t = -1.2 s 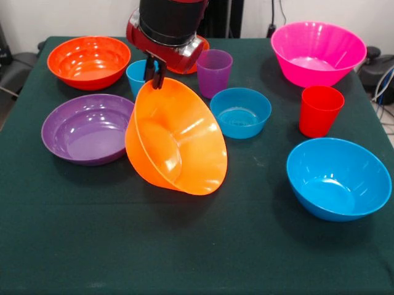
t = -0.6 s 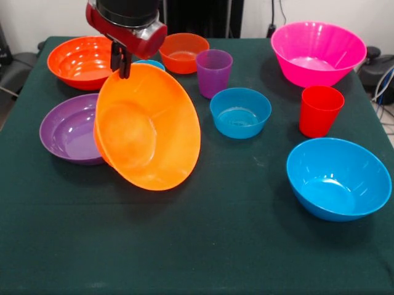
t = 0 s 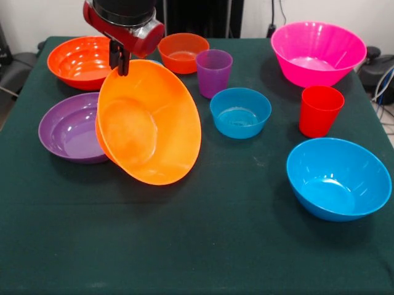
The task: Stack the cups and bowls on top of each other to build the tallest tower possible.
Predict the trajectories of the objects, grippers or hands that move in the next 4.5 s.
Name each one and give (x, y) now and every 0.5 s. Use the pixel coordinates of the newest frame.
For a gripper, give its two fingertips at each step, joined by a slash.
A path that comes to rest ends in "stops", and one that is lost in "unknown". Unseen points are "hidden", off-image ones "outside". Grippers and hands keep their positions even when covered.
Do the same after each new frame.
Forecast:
large orange bowl: (148, 122) (152, 127) (155, 129) stops
gripper: (120, 72)/(120, 72) (132, 78)/(129, 76) (147, 83)/(126, 70) (149, 82)/(127, 69) (124, 68)/(102, 55) (69, 40)/(46, 28) (73, 40)/(49, 29) (77, 59)/(70, 56) (83, 77)/(83, 77) (102, 96)/(102, 96)

